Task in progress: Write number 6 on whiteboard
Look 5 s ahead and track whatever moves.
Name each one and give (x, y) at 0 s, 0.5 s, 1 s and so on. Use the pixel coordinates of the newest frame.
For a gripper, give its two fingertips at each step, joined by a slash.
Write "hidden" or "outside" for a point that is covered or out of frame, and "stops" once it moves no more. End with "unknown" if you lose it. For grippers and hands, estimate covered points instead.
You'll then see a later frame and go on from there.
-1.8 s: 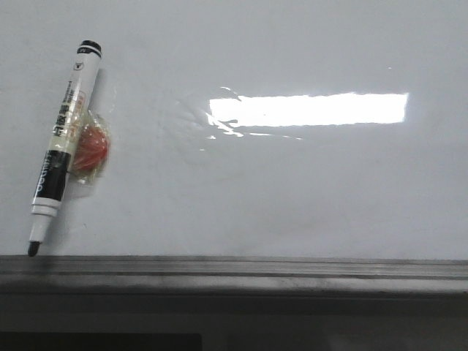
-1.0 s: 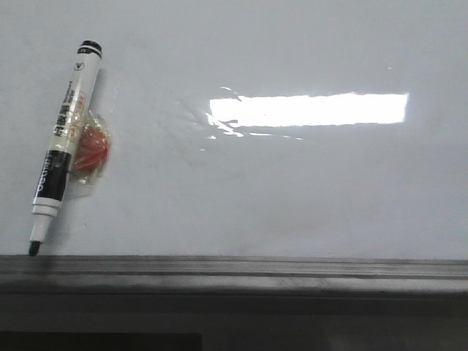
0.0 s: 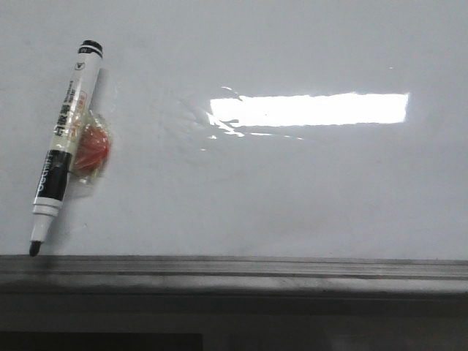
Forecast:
whiteboard marker with taped red magnet: (69, 143) (69, 143) (69, 143) (69, 143) (69, 143) (69, 143) (69, 143) (69, 143) (69, 143) (69, 143) (77, 135)
left gripper: outside outside outside outside outside outside outside outside outside (50, 174)/(44, 165) (62, 178)/(55, 168)

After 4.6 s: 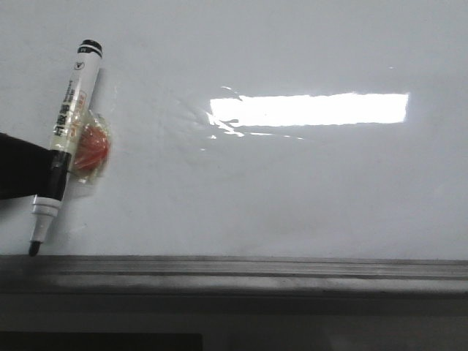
whiteboard marker with taped red magnet: (69, 143) (79, 133) (90, 122) (88, 109) (79, 101) (95, 111) (102, 115) (103, 110) (130, 71) (157, 31) (157, 45)
left gripper: (50, 174)/(44, 165) (65, 179)/(57, 168) (80, 183)/(71, 172) (78, 185)/(69, 171) (48, 188)/(46, 167) (56, 204)/(56, 174) (64, 210)/(63, 176) (61, 215)/(58, 180) outside outside outside
right gripper: outside outside outside outside (376, 140)/(461, 135) (214, 94)/(313, 94) (45, 56)/(156, 64) (82, 46)/(139, 54) (121, 27)/(166, 32) (160, 8)/(194, 9) (149, 0)/(186, 7)

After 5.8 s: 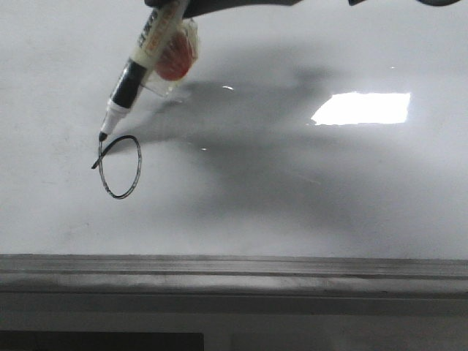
whiteboard marker with taped red magnet: (157, 42) (51, 80) (53, 78) (40, 96) (23, 119) (27, 108) (25, 104) (23, 100) stops
left gripper: outside (50, 152)/(26, 117) (45, 137)/(28, 116) (36, 146)/(20, 135) (24, 158)/(10, 161) (35, 140)/(20, 143) (37, 131)/(18, 139) (39, 120)/(13, 135) outside outside outside
right gripper: (149, 0)/(186, 4) (29, 0)/(91, 10) (35, 0)/(95, 13) (20, 12)/(121, 36) (0, 26)/(155, 64) (0, 45)/(156, 82) (0, 48)/(156, 84) (0, 50)/(154, 86) outside outside outside

